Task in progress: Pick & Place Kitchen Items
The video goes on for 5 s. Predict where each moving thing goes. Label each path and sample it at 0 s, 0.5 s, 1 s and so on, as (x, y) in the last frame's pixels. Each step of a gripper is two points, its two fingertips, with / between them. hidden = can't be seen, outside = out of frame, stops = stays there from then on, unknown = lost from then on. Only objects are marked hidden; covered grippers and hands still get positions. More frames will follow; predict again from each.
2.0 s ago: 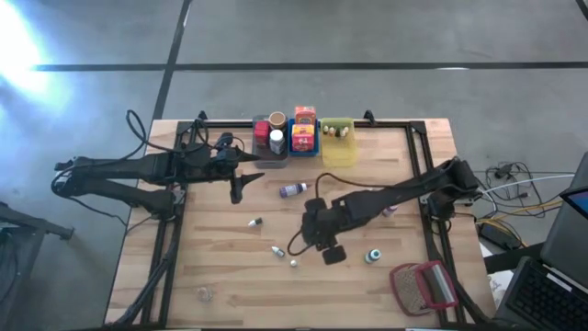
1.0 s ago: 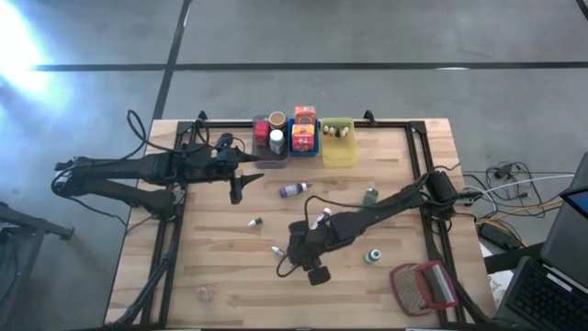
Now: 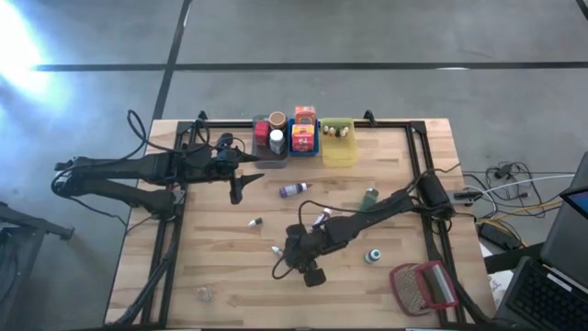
robot's right gripper: (293, 268)/(290, 259) (294, 270)/(290, 260) (293, 267)/(291, 262) (293, 267)/(291, 263) (294, 268)/(293, 263) (306, 225)/(305, 220) (332, 154)/(334, 151) (329, 134)/(331, 131) stops

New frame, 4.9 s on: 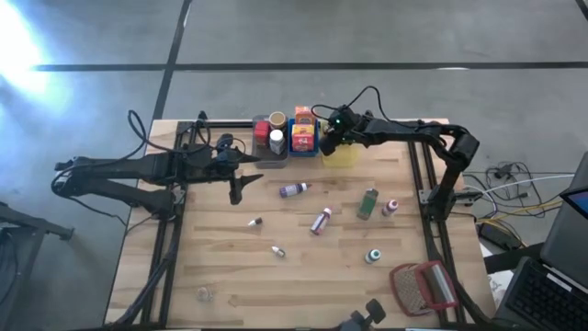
robot's right gripper: (329, 134)/(331, 133) (328, 136)/(331, 134) (328, 139)/(330, 137) (327, 140)/(330, 138) (328, 142)/(331, 140) (328, 143)/(331, 140) (328, 142)/(330, 140) (326, 137)/(330, 133) (338, 118)/(342, 113) (361, 118)/(363, 115) (361, 140)/(362, 138)

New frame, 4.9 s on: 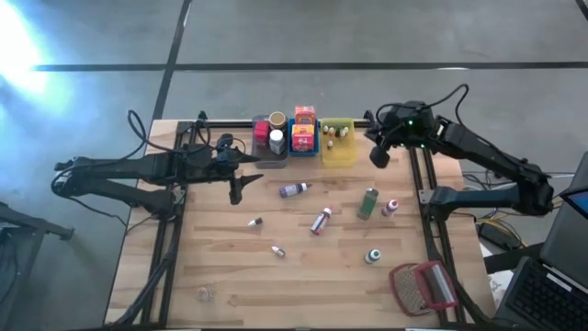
robot's left gripper: (260, 159)/(263, 172) (260, 159)/(263, 172) (260, 159)/(263, 172) (260, 159)/(263, 172) (260, 159)/(263, 172) (261, 160)/(264, 173) (259, 190)/(262, 200) (244, 205)/(250, 212) (242, 211)/(247, 220) (244, 216)/(249, 226) (250, 220)/(255, 230)
robot's right gripper: (365, 134)/(366, 132) (351, 158)/(351, 155) (365, 168)/(365, 168) (387, 172)/(387, 172) stops

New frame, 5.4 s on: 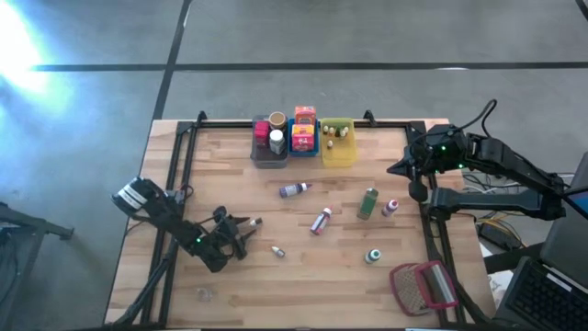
small dark bottle with white cap: (255, 222) (255, 222) (256, 223) (257, 223) (257, 222) (258, 222) (262, 223) (268, 205) hidden hidden hidden
robot's left gripper: (250, 218)/(256, 228) (249, 219)/(254, 229) (251, 222)/(255, 229) (252, 222)/(254, 226) (252, 220)/(254, 224) (252, 221)/(254, 225) (259, 225)/(260, 228) (263, 203)/(264, 206) (282, 198)/(282, 201) (294, 203)/(294, 206) (291, 210)/(291, 212)

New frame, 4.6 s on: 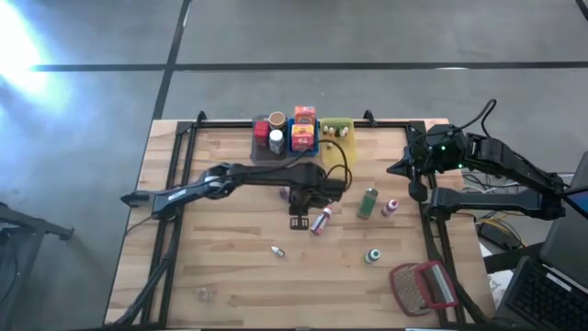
robot's left gripper: (295, 207)/(295, 210) (290, 210)/(290, 213) (289, 213)/(289, 215) (289, 212)/(289, 216) (286, 207)/(286, 216) (287, 196)/(287, 206) (302, 201)/(299, 211) (280, 211)/(277, 221) (261, 221)/(258, 229) (266, 235)/(263, 241) (274, 244)/(271, 250)

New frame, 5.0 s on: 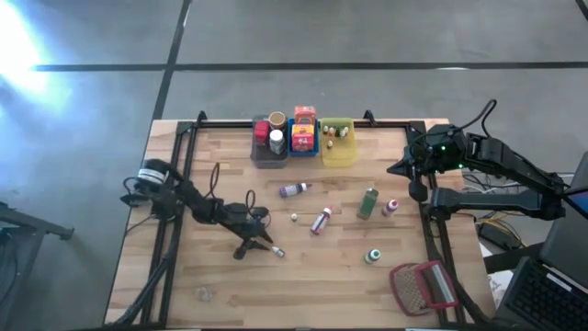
small pale bottle with white cap: (278, 251) (278, 251) (279, 251) (279, 250) (285, 250) (297, 246) hidden hidden hidden hidden hidden
robot's left gripper: (273, 243)/(270, 249) (276, 246)/(273, 252) (277, 248)/(274, 252) (276, 248)/(275, 252) (280, 246)/(278, 250) (301, 234)/(299, 239) (306, 230)/(304, 234) (298, 234)/(296, 238) (294, 241)/(292, 245) (302, 235)/(298, 236) (301, 234)/(297, 234)

